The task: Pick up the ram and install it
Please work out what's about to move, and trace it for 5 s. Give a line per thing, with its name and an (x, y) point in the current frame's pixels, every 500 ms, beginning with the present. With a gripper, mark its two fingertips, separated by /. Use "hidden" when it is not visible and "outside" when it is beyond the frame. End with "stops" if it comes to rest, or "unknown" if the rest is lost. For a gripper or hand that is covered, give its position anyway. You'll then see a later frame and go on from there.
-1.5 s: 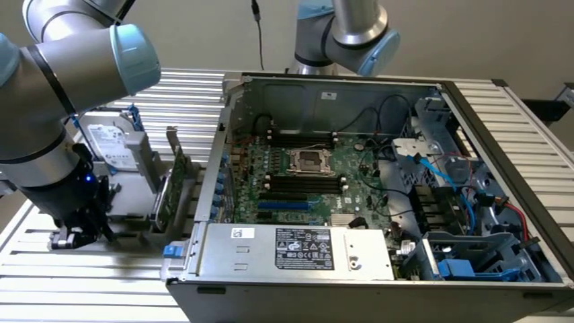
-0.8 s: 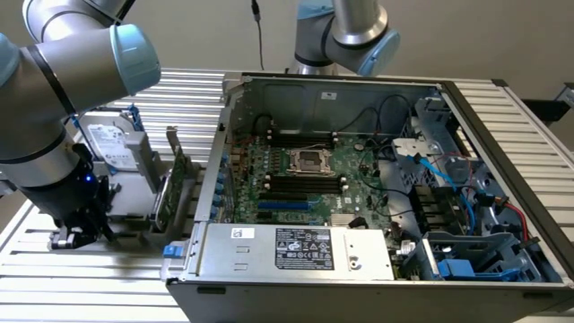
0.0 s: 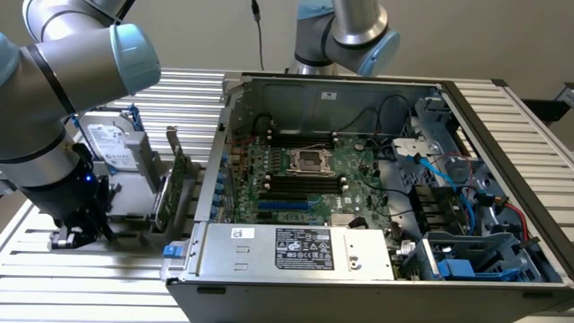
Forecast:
green RAM stick: (105, 218) (100, 216) (94, 214) (89, 212) (84, 210) (75, 203) (64, 192) (59, 181) (59, 171) (65, 162) (76, 154)
gripper: (104, 238)/(104, 240) (102, 235)/(101, 237) (96, 228)/(96, 230) (90, 220)/(89, 223) (84, 212)/(83, 214) (77, 203)/(75, 205) (69, 193)/(68, 196) (66, 183)/(65, 185) (71, 173)/(70, 175) (78, 163)/(77, 165) (90, 155)/(89, 157)

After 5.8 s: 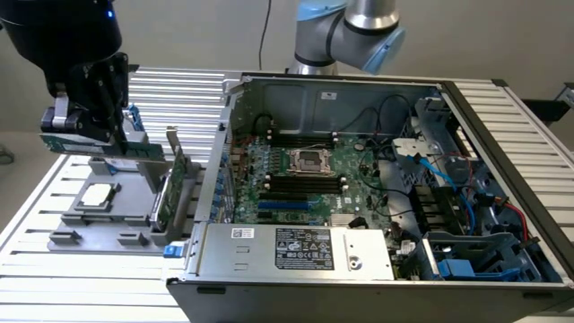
green RAM stick: (102, 148) (121, 145) (139, 141) (155, 135) (171, 129) (185, 123) (200, 118) (215, 114) (231, 111) (248, 111) (265, 110)
gripper: (118, 149)/(117, 151) (138, 147)/(137, 149) (155, 142)/(154, 145) (170, 137)/(170, 139) (184, 130)/(184, 132) (198, 124)/(198, 126) (212, 119)/(212, 121) (226, 115)/(226, 116) (241, 112)/(241, 113) (258, 111)/(258, 112) (274, 110)/(274, 112)

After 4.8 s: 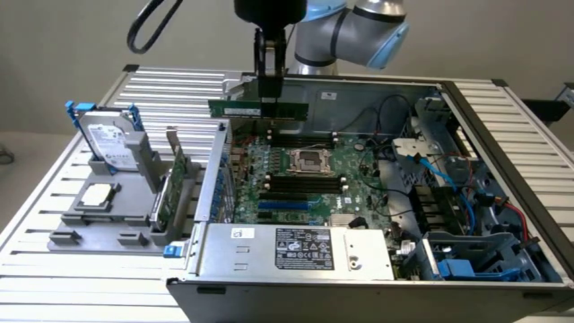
green RAM stick: (258, 110) (275, 111) (287, 111) (295, 111) (302, 110) (308, 108) (313, 106) (316, 103) stops
gripper: (268, 110)/(268, 112) (284, 110)/(284, 112) (297, 111)/(297, 113) (304, 111)/(304, 112) (310, 110)/(311, 111) (316, 108)/(316, 109) (320, 105)/(321, 107) (323, 102)/(324, 103) stops

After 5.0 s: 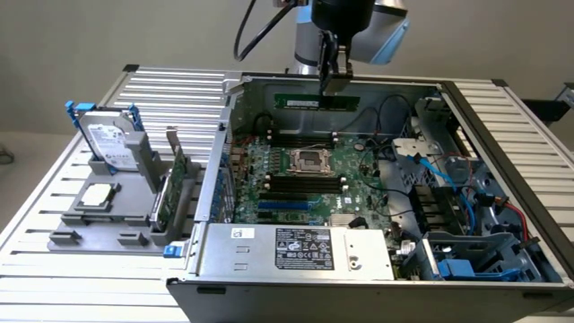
green RAM stick: (317, 102) (316, 108) (315, 116) (314, 125) (314, 133) (313, 140) (312, 144) (311, 149) (309, 153) (309, 156) (309, 159)
gripper: (324, 102)/(324, 103) (323, 106)/(324, 108) (323, 114)/(323, 115) (323, 123)/(323, 125) (323, 132)/(323, 134) (322, 138)/(323, 140) (321, 143)/(321, 144) (320, 147)/(320, 148) (318, 151)/(318, 152) (316, 154)/(317, 156) (316, 158)/(316, 160)

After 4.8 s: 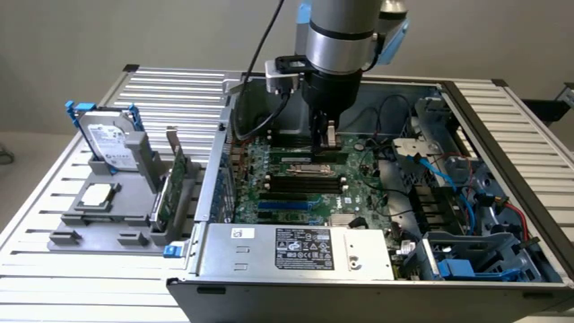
green RAM stick: (309, 158) (310, 161) (311, 164) (312, 167) (311, 169) (310, 172) (308, 176) stops
gripper: (316, 157)/(316, 158) (315, 160)/(316, 162) (313, 163)/(314, 164) (317, 165)/(317, 167) (319, 168)/(319, 170) (318, 172)/(319, 173) (316, 175)/(317, 177) stops

